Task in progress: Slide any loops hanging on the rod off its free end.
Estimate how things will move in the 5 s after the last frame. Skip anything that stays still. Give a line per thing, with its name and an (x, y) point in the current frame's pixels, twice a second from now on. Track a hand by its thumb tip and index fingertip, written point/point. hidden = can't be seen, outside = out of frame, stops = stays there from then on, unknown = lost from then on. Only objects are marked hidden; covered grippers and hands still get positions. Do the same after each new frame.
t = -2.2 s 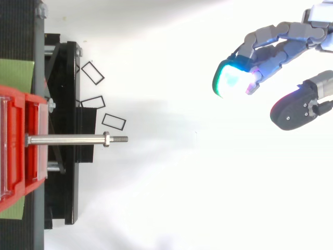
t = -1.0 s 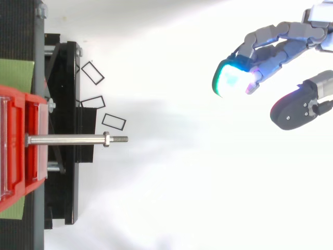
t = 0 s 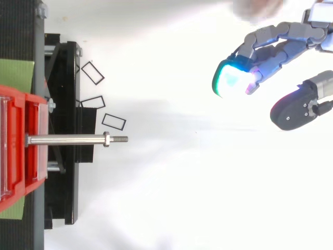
black rectangular loop: (93, 104) (93, 104) (93, 104) (93, 104) (93, 104) (93, 104) (110, 121) (111, 117) (111, 108) (92, 70) (92, 70)
black rectangular loop: (114, 122) (114, 122) (114, 122) (114, 122) (114, 122) (114, 122) (113, 123) (111, 119) (111, 108) (92, 70) (92, 70)
human hand on the left: outside outside outside (137, 31)/(121, 43) (127, 32)/(110, 43) (120, 49)/(108, 59) (123, 48)/(108, 58) (123, 48)/(109, 58) (121, 42)/(108, 54) (103, 27)/(98, 42) (100, 27)/(98, 42)
human hand on the right: (237, 9)/(247, 18) outside outside outside (173, 69)/(167, 79) (96, 102)/(101, 111) (111, 126)/(113, 135) (109, 118)/(106, 129) (108, 110)/(102, 119) (84, 74)/(82, 82) (85, 68)/(79, 79)

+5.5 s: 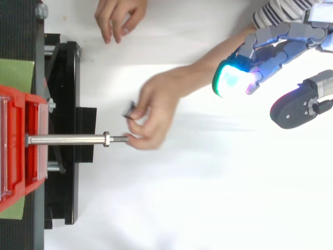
black rectangular loop: (131, 110) (146, 142) (127, 136) (117, 145) (109, 143) stops
black rectangular loop: (131, 110) (146, 142) (127, 136) (117, 145) (109, 143) stops
black rectangular loop: (131, 110) (146, 142) (127, 136) (117, 145) (109, 143) stops
human hand on the left: (124, 33)/(118, 41) (69, 93)/(57, 142) (64, 95)/(50, 148) (65, 96)/(54, 146) (75, 91)/(65, 135) (125, 65)/(118, 85) (174, 40)/(172, 34) outside outside outside outside
human hand on the right: (133, 116)/(129, 120) (150, 146)/(146, 154) (131, 140)/(127, 147) (119, 149)/(116, 156) (113, 145)/(112, 151) (126, 140)/(130, 145) (139, 135)/(148, 138) (167, 30)/(168, 41) (225, 12)/(230, 24) outside outside

